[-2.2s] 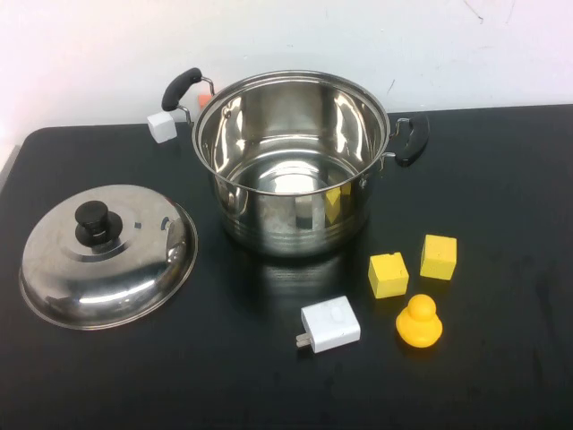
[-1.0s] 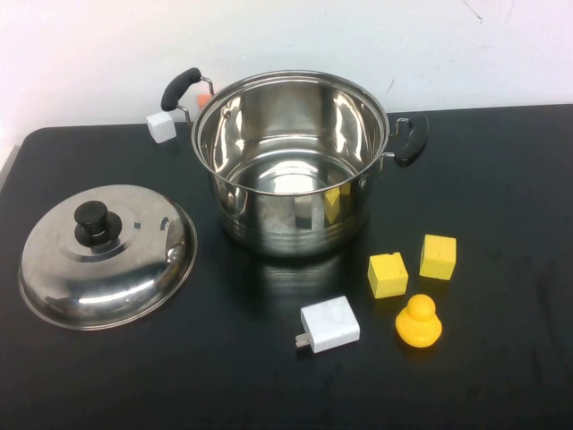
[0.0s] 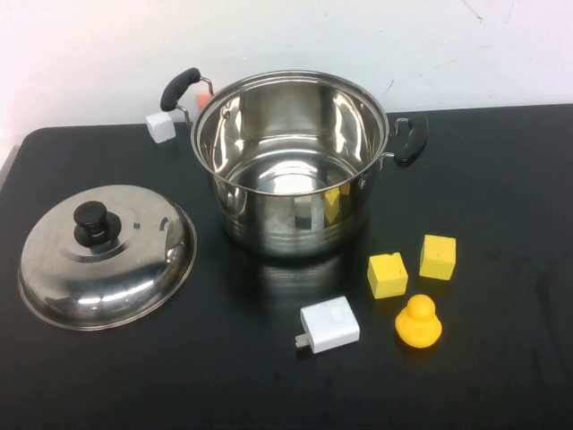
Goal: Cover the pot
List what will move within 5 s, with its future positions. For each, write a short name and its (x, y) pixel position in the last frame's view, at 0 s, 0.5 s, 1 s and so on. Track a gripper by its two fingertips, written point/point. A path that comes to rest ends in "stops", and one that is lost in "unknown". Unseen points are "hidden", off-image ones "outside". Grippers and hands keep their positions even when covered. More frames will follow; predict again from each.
steel pot lid with black knob: (108, 256) (108, 256) (108, 256) (108, 256) (107, 256) (86, 230) (98, 147) (184, 105) (280, 109) (294, 111) (308, 121)
robot's left gripper: outside outside (16, 213)/(63, 205) (78, 208)/(127, 206) (80, 219)/(109, 215) (64, 196)/(95, 194) (2, 96)/(38, 89) (214, 24)/(246, 23) (267, 54)/(296, 56) (271, 51)/(300, 51) (299, 72)/(328, 74)

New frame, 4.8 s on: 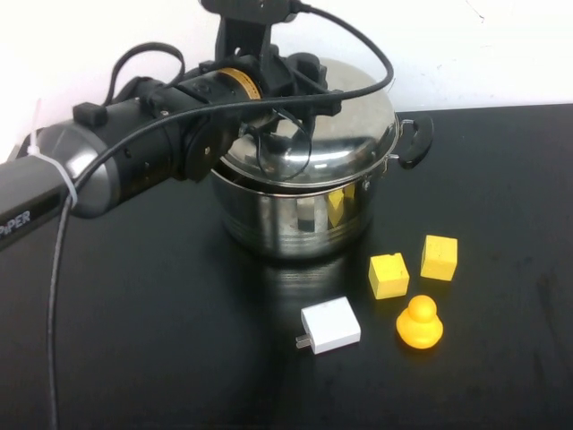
steel pot lid with black knob: (307, 123) (309, 119) (300, 126) (296, 128) stops
robot's left gripper: (297, 68)/(326, 71) (298, 73)/(327, 74) (289, 79)/(319, 80) (284, 80)/(314, 80) (286, 87)/(315, 88) (279, 81)/(322, 82) outside outside outside outside outside

